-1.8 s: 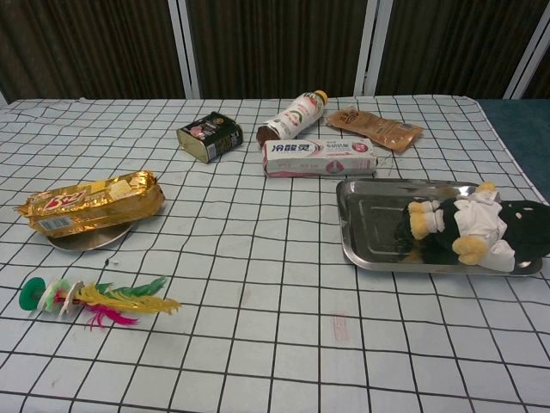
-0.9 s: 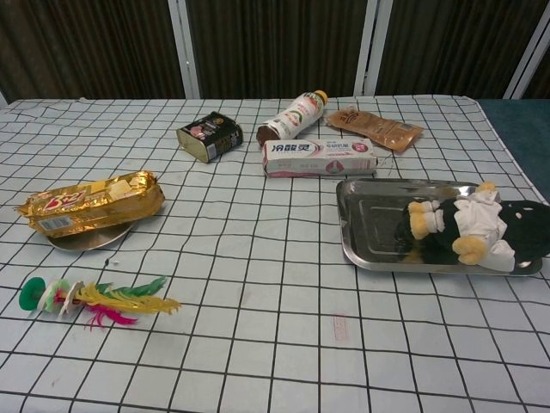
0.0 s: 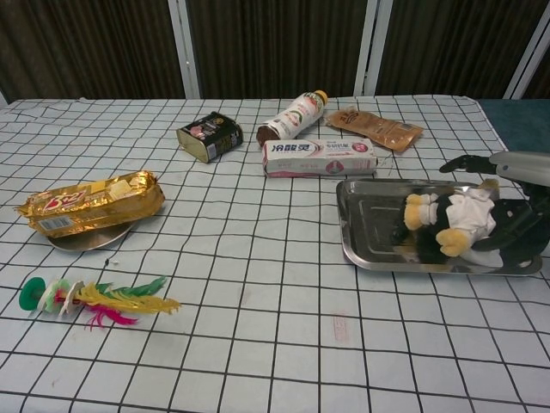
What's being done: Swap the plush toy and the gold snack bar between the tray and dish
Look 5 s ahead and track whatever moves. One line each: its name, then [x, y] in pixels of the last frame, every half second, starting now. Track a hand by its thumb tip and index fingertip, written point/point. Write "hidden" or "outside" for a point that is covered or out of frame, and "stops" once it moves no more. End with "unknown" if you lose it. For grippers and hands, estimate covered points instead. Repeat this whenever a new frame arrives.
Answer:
black and white plush toy: [475, 225] [474, 225] [419, 194] [327, 177] [266, 179] [249, 185] stops
left robot hand: outside outside outside outside outside outside outside [19, 178]/[43, 115] [99, 205]/[125, 148] [118, 218]/[142, 165] [115, 216]/[134, 170]
right robot hand: [472, 247]/[440, 170] [457, 244]/[443, 200] [396, 206]/[385, 163] [305, 187]/[302, 146] [256, 195]/[245, 136] [302, 195]/[275, 110] outside outside outside outside outside

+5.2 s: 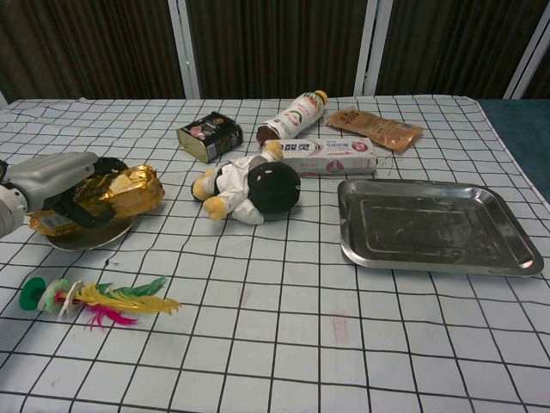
black and white plush toy: [249, 185] [249, 185] [249, 185] [249, 185] [249, 185] [249, 185] [249, 185] [249, 185] [249, 183] [229, 175] [151, 164]
gold snack bar: [95, 200] [115, 187] [187, 244] [234, 256] [244, 264] [248, 268] stops
left robot hand: [113, 212]/[130, 171] [137, 197]/[153, 151] [205, 260]/[227, 200] [256, 272]/[272, 211] [227, 250]/[255, 182] [216, 207]/[243, 140] [233, 195]/[259, 136] [246, 206]/[271, 153] [243, 207]/[266, 157] [223, 193]/[242, 149] [146, 182]/[165, 137]

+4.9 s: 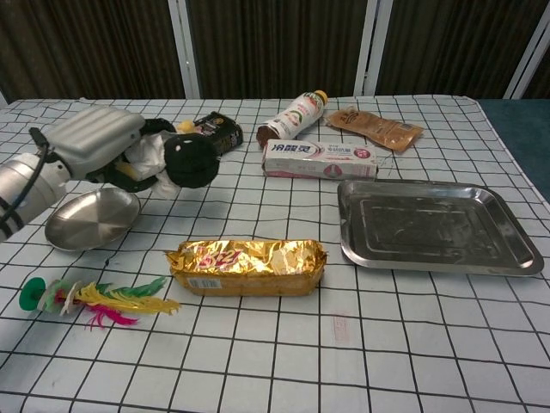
black and white plush toy: [162, 160] [107, 180] [89, 188] [87, 198] stops
gold snack bar: [248, 268] [248, 268] [248, 268] [248, 268] [248, 268] [248, 268] [250, 270] [258, 255] [350, 203] [460, 196] [454, 232]
left robot hand: [157, 178]/[176, 132] [100, 199]/[120, 154] [82, 206]/[107, 160] [53, 181]/[78, 123] outside outside outside outside outside outside outside
right robot hand: outside outside outside outside [548, 211]/[535, 124] [426, 258]/[386, 169] [310, 295]/[267, 221] [278, 276]/[266, 230] [365, 224]/[361, 181] [472, 218]/[467, 172] [513, 237]/[469, 141]

